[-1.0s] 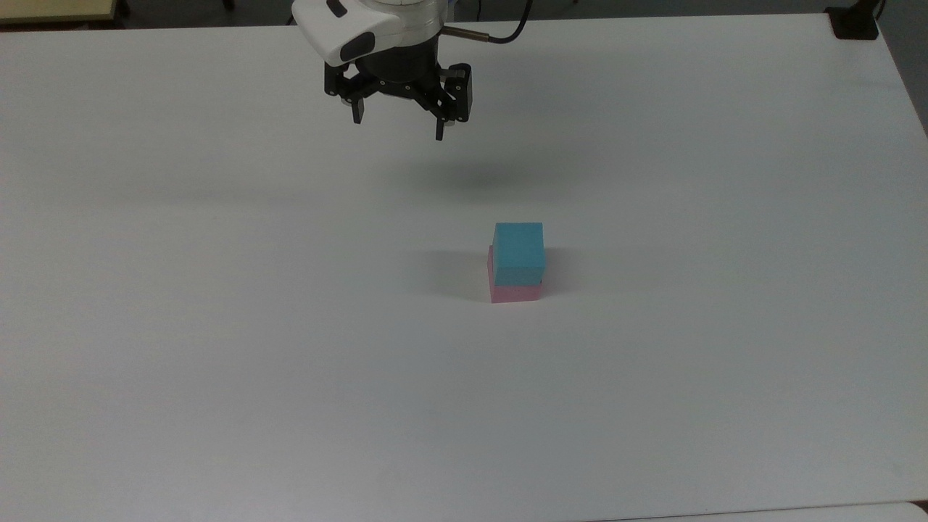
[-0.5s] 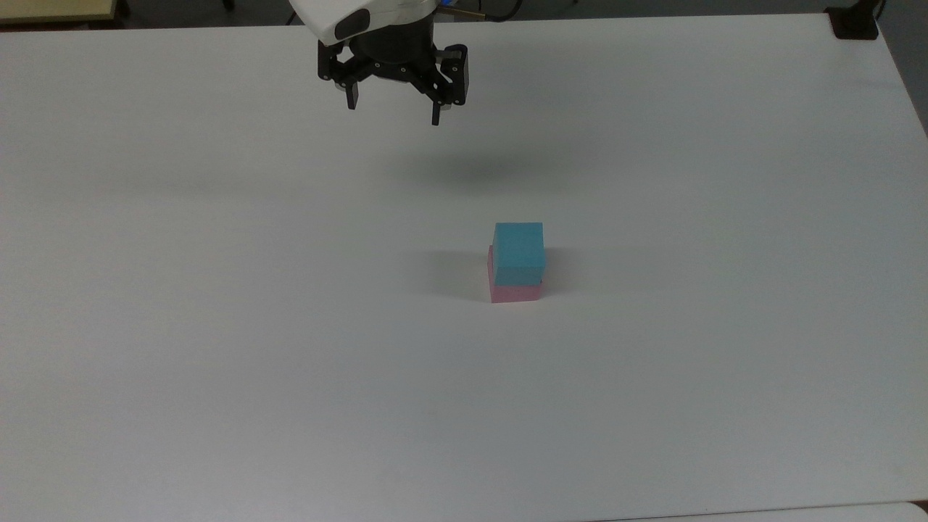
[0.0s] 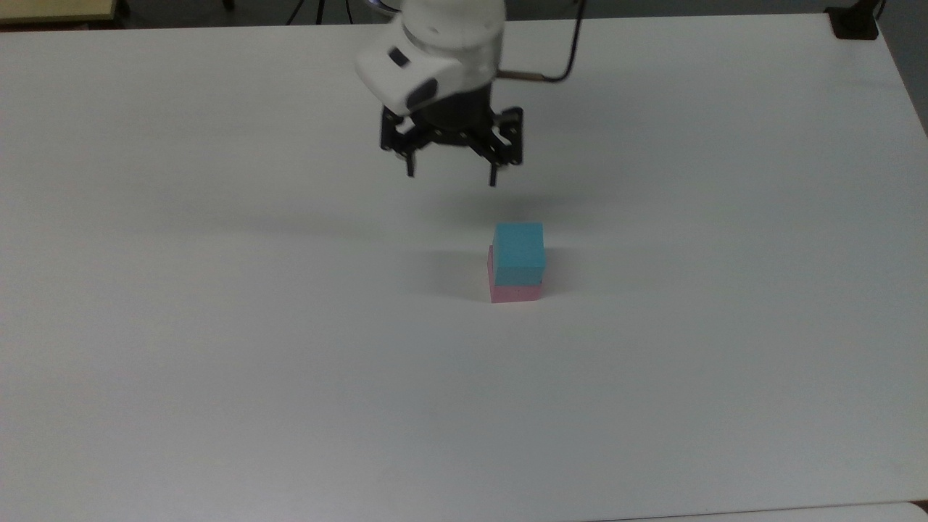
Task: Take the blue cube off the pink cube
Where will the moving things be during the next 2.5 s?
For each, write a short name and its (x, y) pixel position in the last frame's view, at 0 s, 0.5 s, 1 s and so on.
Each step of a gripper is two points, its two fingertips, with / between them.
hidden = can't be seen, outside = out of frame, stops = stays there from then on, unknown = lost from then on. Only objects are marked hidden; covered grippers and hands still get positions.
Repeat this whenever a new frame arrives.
blue cube: (518, 254) (517, 254) (511, 255) (424, 268) (362, 289) (352, 293)
black two-finger gripper: (410, 177)/(492, 186) (478, 230)/(552, 239) (485, 252)/(538, 259) (399, 268)/(449, 276) (324, 288)/(387, 298) (355, 240)/(433, 249)

